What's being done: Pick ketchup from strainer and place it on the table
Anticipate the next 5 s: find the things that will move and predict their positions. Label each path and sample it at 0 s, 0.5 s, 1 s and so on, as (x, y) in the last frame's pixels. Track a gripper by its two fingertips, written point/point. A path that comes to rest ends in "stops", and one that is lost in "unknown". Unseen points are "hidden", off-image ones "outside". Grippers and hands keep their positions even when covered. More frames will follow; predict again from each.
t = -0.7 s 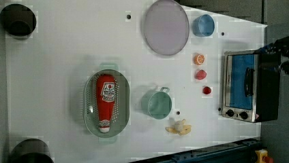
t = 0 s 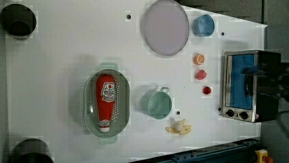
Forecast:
red ketchup bottle: (106, 101) (106, 101) (106, 101) (106, 101) (106, 101) (106, 101) (102, 102) (115, 101) (151, 90) (188, 79) (213, 76)
black robot gripper: (243, 71)/(256, 89) (174, 93)/(182, 102) (123, 106)/(128, 109) (104, 108)/(109, 111) (93, 111)/(102, 112) (95, 104)/(105, 105) (94, 101)/(103, 102) (106, 99)/(113, 100) (145, 87)/(152, 92) (185, 74)/(193, 84) (211, 71)/(218, 82)

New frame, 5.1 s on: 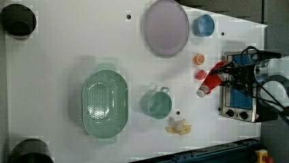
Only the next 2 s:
red ketchup bottle: (214, 78) (197, 80) (186, 82) stops
black robot gripper: (212, 73)/(219, 84) (199, 79)/(210, 92) (213, 68)/(225, 85) (253, 52)/(265, 72) (265, 57)/(277, 78)

